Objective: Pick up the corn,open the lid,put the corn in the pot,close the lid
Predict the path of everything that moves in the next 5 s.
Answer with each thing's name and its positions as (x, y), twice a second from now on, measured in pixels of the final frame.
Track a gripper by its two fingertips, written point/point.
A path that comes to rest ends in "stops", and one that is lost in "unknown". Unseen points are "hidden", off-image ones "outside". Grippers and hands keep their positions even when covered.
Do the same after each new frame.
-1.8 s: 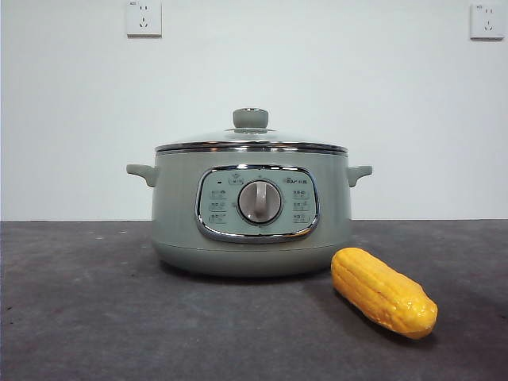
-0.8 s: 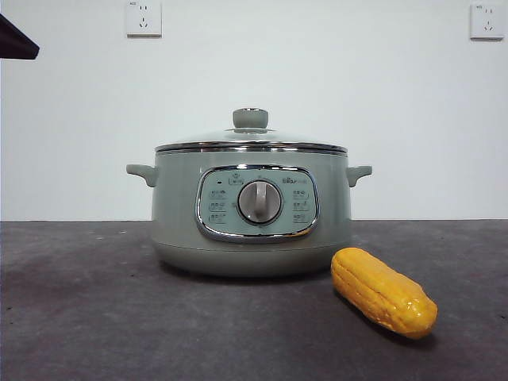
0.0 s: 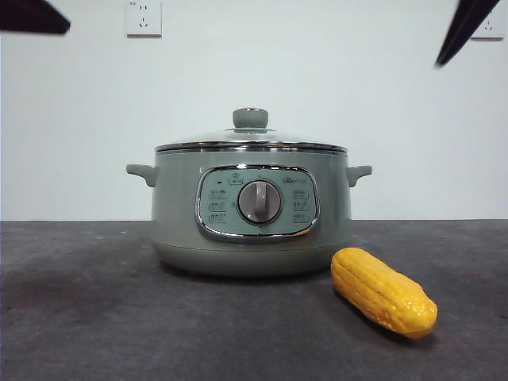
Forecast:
yellow corn cob: (383, 293) (383, 293) (387, 295) (407, 271) (470, 170) (492, 124) (482, 121) (458, 114) (349, 85) hidden hidden
glass pot lid with knob: (251, 137) (251, 137) (251, 137) (251, 137) (251, 137) (251, 137) (251, 137) (250, 133) (166, 66) (84, 25) (69, 21)
left gripper: (66, 32)/(69, 24) outside outside (88, 20)/(94, 9) (164, 58)/(187, 38) (220, 105)/(274, 85) (233, 127)/(280, 122) (235, 122)/(270, 122) (157, 49)/(187, 49) (75, 5)/(105, 5) outside
right gripper: (437, 66)/(506, 94) (327, 199)/(430, 221) (344, 257)/(417, 259) (374, 277)/(424, 266) (443, 180)/(487, 172) (481, 132)/(506, 127) (468, 130)/(506, 123) (432, 122)/(481, 114) (325, 90)/(368, 85) (253, 154)/(290, 154) (229, 187)/(284, 192)

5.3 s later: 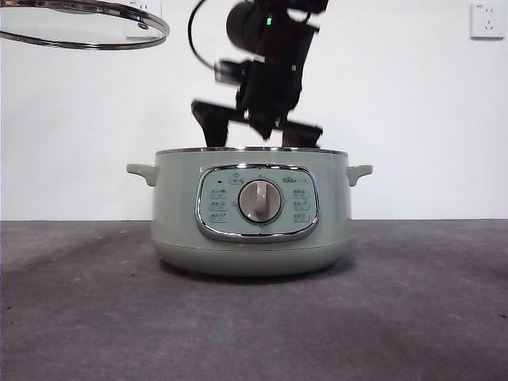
glass pot lid with knob: (72, 20) (130, 52) (215, 108) (244, 132) (251, 137) stops
left gripper: outside (119, 29)/(150, 29) (203, 89)/(235, 88) (231, 120)/(263, 120) (235, 128)/(269, 129) (229, 130)/(270, 129) outside outside outside outside outside
right gripper: (217, 186)/(292, 194) (322, 63)/(384, 55) (429, 39)/(500, 0) outside outside outside outside outside outside outside outside

